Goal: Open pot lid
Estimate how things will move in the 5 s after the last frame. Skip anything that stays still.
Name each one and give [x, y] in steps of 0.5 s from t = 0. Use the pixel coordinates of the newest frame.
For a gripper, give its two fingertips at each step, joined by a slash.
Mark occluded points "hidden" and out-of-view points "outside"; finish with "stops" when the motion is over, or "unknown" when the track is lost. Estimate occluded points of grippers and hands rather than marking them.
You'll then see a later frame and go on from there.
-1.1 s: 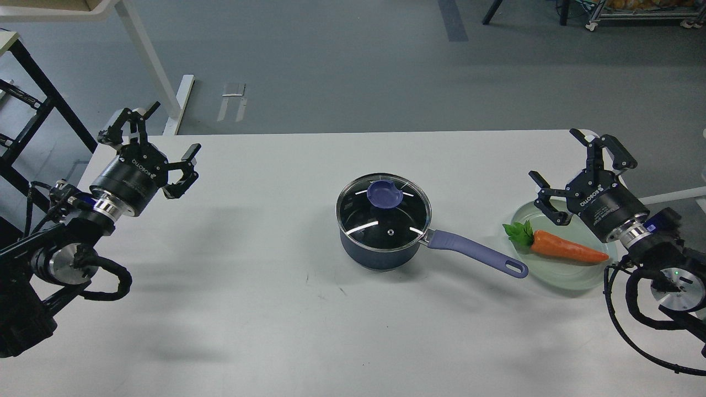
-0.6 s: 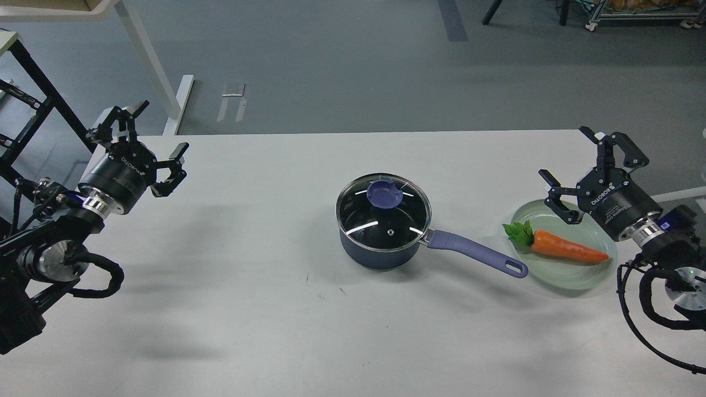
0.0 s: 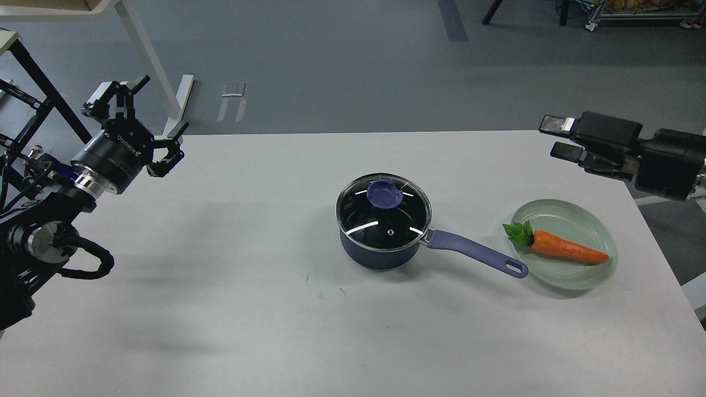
glass pot lid with blue knob: [384, 211] [384, 211] [384, 211] [384, 211] [384, 211] [384, 211] [384, 211] [385, 211] [386, 211] [382, 208] [337, 181]
robot's left gripper: [143, 76]/[180, 118] [149, 68]/[186, 111] [159, 65]/[196, 109] [176, 61]/[208, 107] [219, 75]/[230, 117] [318, 103]/[296, 112] [416, 195]/[395, 154] [421, 207]/[401, 166] [413, 214]/[393, 175] [408, 206]/[398, 187] [403, 177]/[393, 159]
robot's right gripper: [535, 133]/[548, 152] [497, 250]/[519, 216] [472, 271]/[489, 238] [466, 267]/[474, 251] stops

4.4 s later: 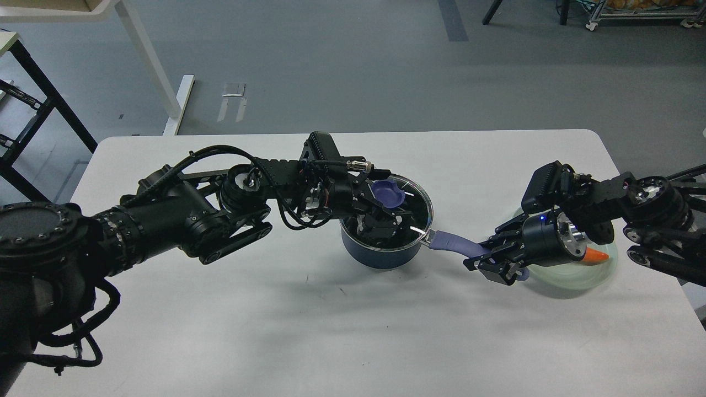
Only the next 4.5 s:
glass pot lid with blue knob: [386, 211] [342, 184] [296, 162] [219, 219] [168, 260] [167, 272] stops
robot's left gripper: [408, 206]/[397, 186] [406, 186]/[396, 168] [308, 144]/[296, 128] [202, 217]/[188, 203] [179, 244]/[164, 230] [180, 265]/[151, 238] [189, 228]/[158, 208] [171, 136]/[159, 166] [132, 71]/[153, 118] [149, 80]/[181, 123]
robot's right gripper: [468, 266]/[474, 253] [469, 266]/[476, 253] [470, 266]/[476, 254] [469, 265]/[475, 252] [469, 267]/[476, 253] [469, 267]/[475, 254] [468, 271]/[479, 248] [479, 254]/[500, 223] [506, 86]/[518, 112] [538, 77]/[514, 124]

